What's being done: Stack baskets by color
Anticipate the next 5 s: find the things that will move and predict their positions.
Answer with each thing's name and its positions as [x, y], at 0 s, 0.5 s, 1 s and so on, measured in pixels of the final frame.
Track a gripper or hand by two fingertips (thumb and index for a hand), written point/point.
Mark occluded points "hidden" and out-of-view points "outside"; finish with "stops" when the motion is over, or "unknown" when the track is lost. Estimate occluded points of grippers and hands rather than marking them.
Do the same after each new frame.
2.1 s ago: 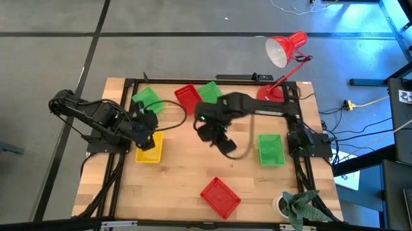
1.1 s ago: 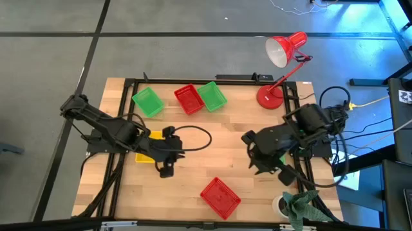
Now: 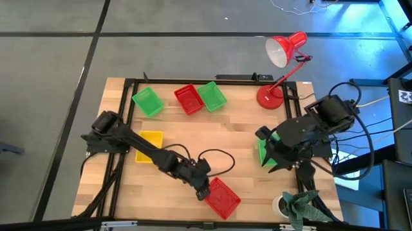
red plastic basket: [221, 198] [221, 198] [219, 197] [215, 188] [203, 151] [190, 114] [186, 97] stops
robot's left gripper: [208, 181]/[210, 185] [208, 178]/[211, 183] [209, 182]/[212, 186] [209, 182]/[209, 182] [195, 149]/[195, 149] [181, 96]/[181, 96] [183, 84]/[183, 84] [185, 83]/[186, 84] [185, 83]/[186, 85] [167, 102]/[168, 104] [156, 107]/[158, 108]
robot's right gripper: [269, 173]/[263, 167] [274, 176]/[268, 171] [274, 176]/[268, 171] [274, 176]/[267, 171] [270, 173]/[264, 168] [247, 128]/[246, 121] [240, 111]/[241, 104] [240, 108]/[241, 101] [240, 108]/[241, 101] [239, 113]/[240, 107] [235, 116]/[236, 109]

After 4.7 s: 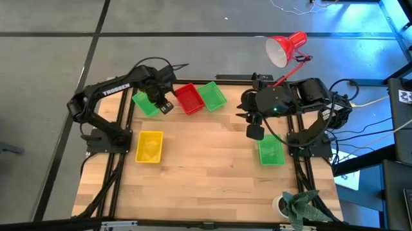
green plastic basket: [148, 102] [148, 102] [148, 102] [148, 102] [148, 102] [147, 102] [146, 101] [146, 100] [150, 91] [182, 82] [207, 92]
robot's left gripper: [161, 105]/[163, 106] [157, 107]/[158, 107] [158, 105]/[160, 107] [159, 103]/[161, 105] [159, 105]/[161, 107] [161, 106]/[163, 108] [159, 108]/[161, 110] [160, 107]/[161, 108] [160, 96]/[160, 96] [194, 84]/[194, 84] [222, 96]/[222, 96]
robot's right gripper: [236, 115]/[237, 108] [235, 116]/[235, 109] [235, 115]/[236, 109] [235, 115]/[236, 109] [235, 115]/[236, 109] [235, 115]/[236, 109] [235, 115]/[236, 109] [235, 112]/[236, 106] [237, 111]/[238, 105] [243, 93]/[247, 87] [245, 90]/[249, 85]

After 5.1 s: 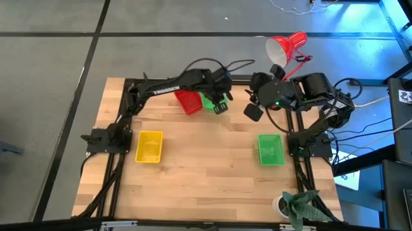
green plastic basket: [271, 150] [271, 150] [271, 150] [271, 150] [271, 150] [271, 150] [271, 150] [271, 150] [270, 150] [254, 143] [230, 115]
robot's left gripper: [222, 98]/[222, 98] [221, 102]/[221, 102] [221, 103]/[222, 105] [216, 94]/[217, 97] [201, 76]/[202, 80] [191, 70]/[192, 74] [189, 72]/[190, 75] [188, 72]/[190, 76] [188, 72]/[190, 76] stops
robot's right gripper: [246, 90]/[249, 85] [248, 89]/[252, 83] [248, 89]/[252, 83] [246, 108]/[247, 101] [264, 114]/[265, 109] [266, 132]/[267, 127] [261, 138]/[262, 133] [263, 136]/[263, 132] [263, 139]/[264, 136] [250, 130]/[250, 130] [226, 100]/[226, 100]

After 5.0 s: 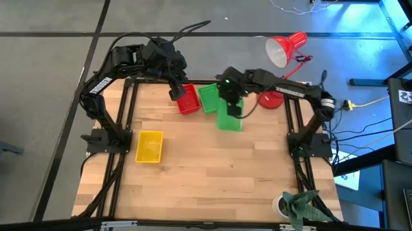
green plastic basket: [211, 98] [211, 98] [217, 102] [223, 106] [225, 109] [225, 112] [223, 115] stops
green plastic basket: [211, 99] [211, 99] [217, 103] [223, 107] [225, 109] [225, 112] [223, 115] stops
green plastic basket: [230, 115] [218, 99] [220, 98] [224, 103] [225, 107] [225, 110] [223, 114] stops
human hand: outside [233, 224]/[227, 214] [235, 225]/[229, 216] [236, 227]/[230, 220] [235, 229]/[230, 223] [234, 230]/[229, 226] [233, 230]/[228, 227] outside outside outside outside
robot's left gripper: [186, 75]/[187, 78] [185, 75]/[186, 79] [184, 76]/[185, 80] [184, 76]/[185, 80] [184, 76]/[185, 80] [184, 76]/[185, 80] [184, 76]/[185, 80] [184, 76]/[185, 80] [183, 76]/[185, 80] [178, 82]/[179, 85] [180, 91]/[180, 92]
robot's right gripper: [226, 100]/[226, 100] [212, 80]/[212, 80] [213, 86]/[213, 86] [218, 92]/[218, 92] [217, 95]/[216, 93] [217, 97]/[217, 96] [216, 100]/[215, 99] [214, 97]/[213, 95] [212, 102]/[212, 101] [212, 97]/[212, 97] [227, 85]/[227, 85]

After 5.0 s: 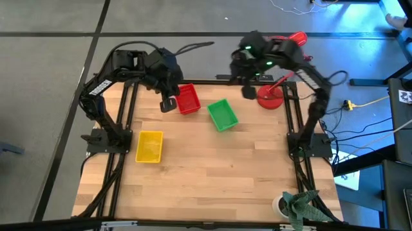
robot's left gripper: [180, 91]/[180, 92] [166, 89]/[166, 89] [144, 91]/[144, 91] [143, 102]/[143, 102] [133, 106]/[133, 106] [121, 109]/[121, 109] [122, 114]/[122, 114] [140, 124]/[140, 124] [153, 133]/[153, 133] [161, 141]/[161, 141] [160, 147]/[160, 147]
robot's right gripper: [227, 85]/[227, 85] [255, 92]/[255, 92] [273, 100]/[273, 100] [280, 107]/[280, 107] [283, 112]/[283, 112] [290, 115]/[290, 115] [293, 117]/[293, 117] [274, 122]/[274, 122] [264, 129]/[264, 129] [259, 134]/[259, 134] [259, 138]/[259, 138]

